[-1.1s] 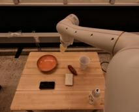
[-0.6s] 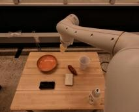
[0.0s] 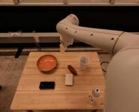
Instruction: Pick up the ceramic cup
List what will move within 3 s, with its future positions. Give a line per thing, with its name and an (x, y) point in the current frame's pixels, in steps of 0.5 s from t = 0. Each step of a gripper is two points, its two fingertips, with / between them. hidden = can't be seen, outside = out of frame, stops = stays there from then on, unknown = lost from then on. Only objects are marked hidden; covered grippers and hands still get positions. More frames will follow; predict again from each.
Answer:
robot gripper: (62, 53)/(64, 50) (64, 54)/(66, 52) (66, 55)/(68, 53) (68, 58)/(70, 55) (73, 62)/(76, 59) (76, 65)/(80, 61) (79, 66)/(82, 63)

